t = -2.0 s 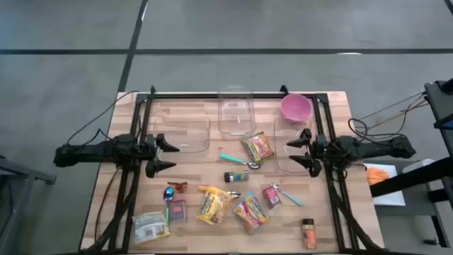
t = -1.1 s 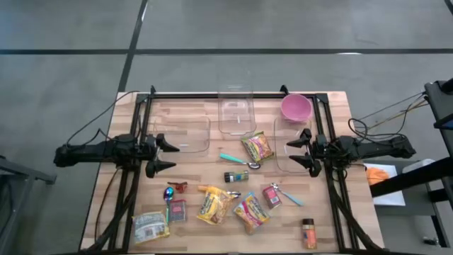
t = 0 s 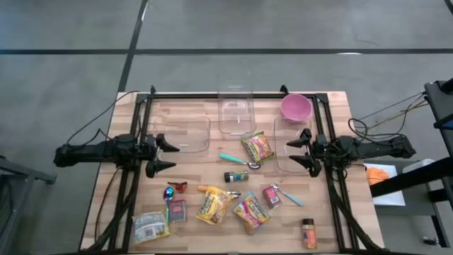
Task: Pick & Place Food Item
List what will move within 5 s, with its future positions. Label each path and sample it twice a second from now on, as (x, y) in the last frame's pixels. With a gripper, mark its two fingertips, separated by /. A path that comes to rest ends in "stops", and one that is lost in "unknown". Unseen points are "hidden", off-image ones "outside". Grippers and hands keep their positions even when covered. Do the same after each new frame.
robot's left gripper: (180, 151)/(176, 165) (180, 146)/(177, 161) (173, 129)/(168, 138) (175, 136)/(169, 149) (176, 132)/(175, 146) (177, 136)/(178, 143) (181, 148)/(181, 154) (171, 165)/(171, 177) (174, 176)/(172, 189) (176, 180)/(176, 193) (176, 185)/(176, 190)
robot's right gripper: (288, 157)/(286, 145) (293, 153)/(289, 142) (300, 146)/(295, 136) (307, 150)/(302, 138) (301, 152)/(295, 141) (304, 149)/(297, 137) (297, 147)/(292, 135) (295, 141)/(293, 129) (294, 140)/(292, 129) (292, 141)/(290, 130) (291, 143)/(290, 132)

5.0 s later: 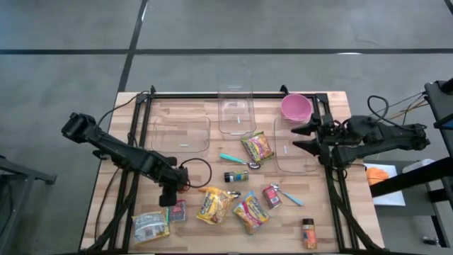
small red snack packet: (178, 187) (180, 172) (182, 157) (172, 130) (167, 126) hidden hidden hidden hidden hidden hidden
robot's left gripper: (176, 185)/(176, 190) (179, 184)/(179, 185) (178, 158)/(178, 158) (166, 127)/(166, 127) (161, 130)/(161, 130) (164, 129)/(164, 129) (163, 130)/(163, 130) (164, 131)/(164, 131) (164, 132)/(164, 132) (163, 131)/(166, 134) (162, 132)/(167, 137)
robot's right gripper: (291, 143)/(290, 132) (291, 145)/(290, 134) (291, 145)/(290, 134) (291, 145)/(290, 134) (290, 145)/(289, 134) (281, 148)/(281, 137) stops

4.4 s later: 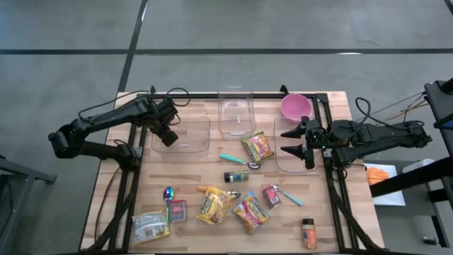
robot's left gripper: (163, 131)/(165, 134) (162, 132)/(167, 137) (160, 132)/(167, 139) (162, 126)/(169, 134) (156, 128)/(163, 136) (158, 126)/(165, 133) (159, 127)/(166, 134) (170, 128)/(176, 136) (189, 121)/(192, 130) (193, 126)/(195, 136) (192, 132)/(194, 141)
robot's right gripper: (280, 148)/(280, 136) (280, 148)/(280, 136) (280, 149)/(280, 136) (280, 148)/(280, 136) (280, 149)/(280, 136) (280, 149)/(280, 136) (280, 149)/(280, 136) (280, 148)/(280, 136) (277, 143)/(280, 130) (267, 154)/(269, 140) (264, 166)/(262, 153)

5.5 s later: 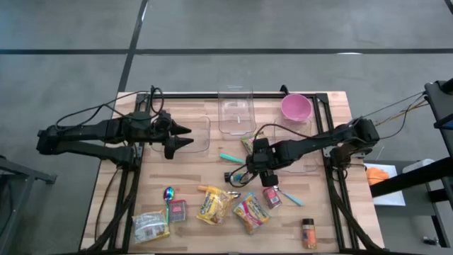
green and pink noodle packet: (258, 147) (258, 147) (258, 147) (258, 147) (258, 147) (258, 148) (257, 149) (251, 150) (246, 145) (239, 133) (234, 113)
robot's right gripper: (259, 170)/(256, 157) (259, 173)/(258, 160) (261, 166)/(260, 154) (262, 166)/(261, 162) (258, 163)/(258, 158) (260, 160)/(259, 156) (256, 158)/(256, 158) (253, 157)/(253, 157) (247, 153)/(247, 153) (236, 138)/(236, 138) (233, 107)/(233, 107)

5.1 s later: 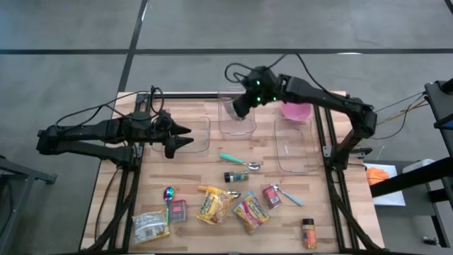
robot's left gripper: (191, 131)/(194, 140) (191, 131)/(194, 140) (191, 131)/(194, 140) (191, 132)/(194, 140) (191, 132)/(194, 140) (191, 132)/(194, 140) (191, 132)/(194, 140) (191, 132)/(194, 140) (191, 133)/(194, 140) (191, 136)/(193, 144) (195, 146)/(197, 154)
robot's right gripper: (234, 103)/(234, 103) (228, 98)/(228, 98) (222, 95)/(222, 95) (224, 93)/(224, 93) (224, 93)/(224, 93) (224, 94)/(224, 94) (220, 98)/(223, 96) (219, 95)/(226, 92) (228, 114)/(230, 107) (238, 127)/(239, 119) (261, 155)/(265, 148)

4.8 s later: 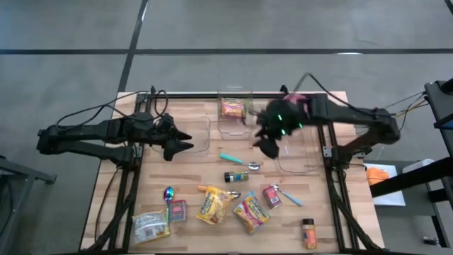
robot's left gripper: (192, 139)/(194, 147) (196, 149)/(199, 157) (196, 149)/(198, 157) (196, 151)/(196, 160) (195, 152)/(196, 162) (194, 153)/(194, 163) stops
robot's right gripper: (254, 146)/(256, 138) (268, 165)/(275, 160) (267, 183)/(274, 178) (268, 194)/(276, 189) (268, 196)/(276, 191) (270, 201)/(278, 197) (269, 201)/(277, 197) (268, 203)/(277, 199) (268, 203)/(277, 198) (268, 204)/(277, 198) (263, 207)/(279, 197)

